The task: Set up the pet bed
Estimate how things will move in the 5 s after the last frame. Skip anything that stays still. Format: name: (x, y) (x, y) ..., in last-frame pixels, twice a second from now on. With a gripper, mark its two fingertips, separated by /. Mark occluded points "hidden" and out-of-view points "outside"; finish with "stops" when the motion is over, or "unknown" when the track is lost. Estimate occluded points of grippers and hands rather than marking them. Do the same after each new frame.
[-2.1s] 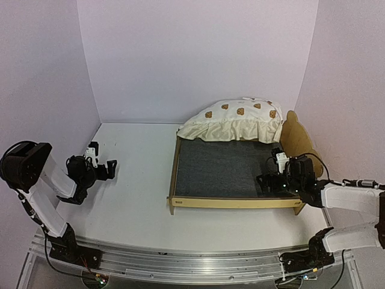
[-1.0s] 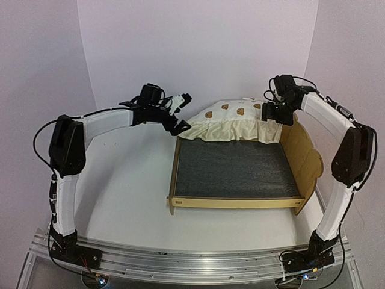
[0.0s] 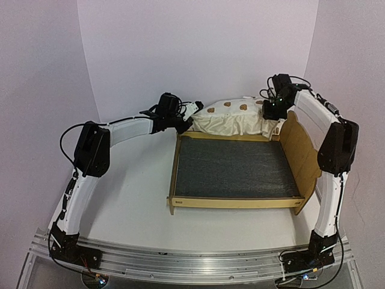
bear-print ruffled cushion: (236, 118) (235, 103) (238, 121) (242, 141) (241, 161) (239, 173) (236, 171) (233, 169) (235, 169) (234, 169) (228, 168)
robot's left gripper: (191, 119)/(191, 120) (191, 67)/(191, 67) (194, 133)/(194, 134) (193, 150)/(193, 150) (184, 164)/(180, 180) (189, 130)/(198, 142) (187, 152)/(200, 156) (197, 133)/(197, 133) (189, 140)/(196, 143) (164, 131)/(181, 137) (156, 146)/(172, 151)
robot's right gripper: (267, 117)/(267, 117) (284, 84)/(284, 84) (290, 133)/(290, 133) (292, 138)/(292, 138) (293, 124)/(304, 134) (284, 116)/(295, 123) (258, 144)/(269, 146) (267, 131)/(267, 131) (267, 122)/(279, 124) (296, 114)/(313, 116) (293, 129)/(296, 130)

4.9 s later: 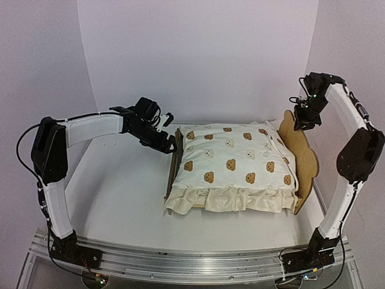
bear-print ruffled cushion: (232, 169) (199, 165) (196, 165) (196, 165) (198, 163) (205, 159) (210, 157) stops
wooden pet bed frame: (244, 167) (209, 164) (206, 164) stops
robot's left gripper: (159, 145)/(176, 150) (139, 132)/(155, 138) (140, 155)/(146, 169) (135, 178)/(137, 194) (138, 186)/(138, 186) (153, 157)/(153, 158) (158, 155)/(158, 155) (146, 153)/(150, 162) (151, 170)/(155, 179) (153, 173)/(153, 173) (142, 180)/(142, 181)
robot's right gripper: (294, 129)/(298, 130) (258, 123)/(267, 124) (276, 105)/(289, 107) (197, 170)/(207, 164) (173, 186)/(182, 180) (155, 186)/(166, 178) (172, 168)/(173, 167) (182, 157)/(182, 157) (181, 160)/(181, 160) (184, 156)/(184, 156) (185, 156)/(185, 156)

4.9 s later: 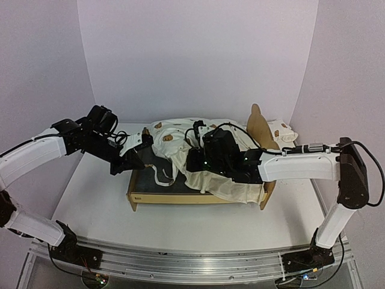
robot's left gripper: (144, 168)/(144, 168) (143, 205)/(137, 222) (156, 166)/(157, 177) (166, 166)/(167, 176) (163, 175)/(164, 175) (150, 190)/(150, 190) (155, 194)/(155, 194) (159, 197)/(159, 197) (160, 190)/(160, 190) (155, 180)/(155, 180) (156, 191)/(156, 197)
robot's right gripper: (186, 154)/(186, 154) (182, 158)/(182, 158) (182, 160)/(182, 160) (185, 162)/(185, 162) (187, 161)/(187, 161) (187, 161)/(187, 161) (183, 160)/(183, 160) (187, 171)/(195, 171) (200, 164)/(208, 164) (195, 172)/(204, 171) (186, 182)/(195, 181)

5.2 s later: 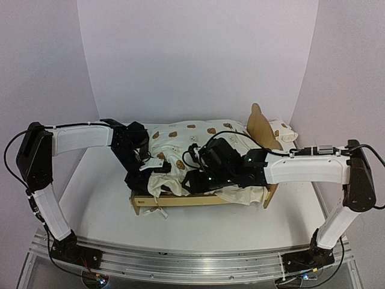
robot's left gripper: (154, 184)/(151, 196) (148, 185)/(144, 195) (162, 175)/(159, 191) (162, 180)/(163, 186) (163, 186)/(163, 186) (160, 190)/(160, 190) (160, 190)/(160, 190) (155, 185)/(155, 185) (156, 183)/(156, 184) stops
robot's right gripper: (183, 185)/(193, 183) (180, 197)/(187, 194) (177, 189)/(180, 188) (172, 190)/(173, 190) (177, 193)/(186, 191) (176, 194)/(182, 188) (180, 191)/(187, 181) (164, 196)/(168, 182) (164, 212)/(165, 205) (166, 214)/(167, 206) (170, 199)/(172, 188)

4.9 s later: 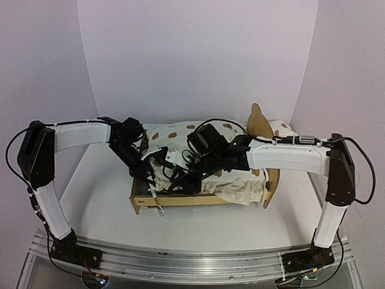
robot's left gripper: (155, 181)/(156, 183) (154, 180)/(155, 182) (155, 166)/(157, 173) (154, 156)/(154, 164) (156, 170)/(157, 181) (156, 181)/(157, 188) (154, 177)/(154, 177) (154, 177)/(155, 180) (151, 160)/(150, 171) (163, 182)/(158, 194) (171, 206)/(169, 220)
robot's right gripper: (169, 193)/(171, 182) (171, 207)/(172, 199) (175, 217)/(176, 210) (175, 219)/(179, 204) (179, 186)/(184, 181) (186, 193)/(191, 191) (176, 193)/(180, 191) (173, 204)/(175, 203) (177, 206)/(180, 201) (176, 186)/(182, 182) (220, 183)/(232, 181)

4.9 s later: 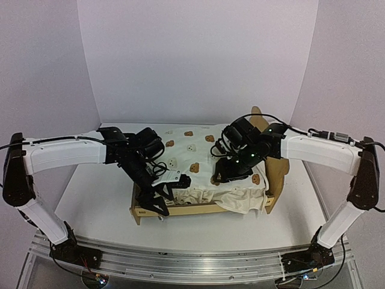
bear-print ruffled cushion: (205, 167) (205, 167) (207, 164) (214, 151) (220, 143) (221, 141) (223, 139) (223, 139) (222, 139) (222, 140) (218, 148)
wooden pet bed frame: (210, 172) (210, 172) (212, 168) (218, 158) (224, 150) (225, 148) (226, 146) (226, 146) (226, 147) (226, 147) (221, 155)
robot's left gripper: (172, 200)/(168, 215) (170, 213)/(169, 222) (171, 217)/(171, 222) (178, 200)/(178, 202) (188, 184)/(188, 186) (192, 182)/(192, 183) (195, 179)/(196, 180) (198, 176)/(199, 177) (198, 176)/(199, 177) (197, 177)/(197, 178) (189, 188)/(190, 190)
robot's right gripper: (214, 181)/(225, 179) (224, 188)/(236, 185) (219, 194)/(230, 190) (209, 202)/(216, 195) (195, 206)/(202, 203) (195, 184)/(200, 186) (195, 181)/(199, 182) (194, 178)/(198, 180) (197, 176)/(197, 176) (206, 189)/(206, 189) (199, 214)/(199, 214)

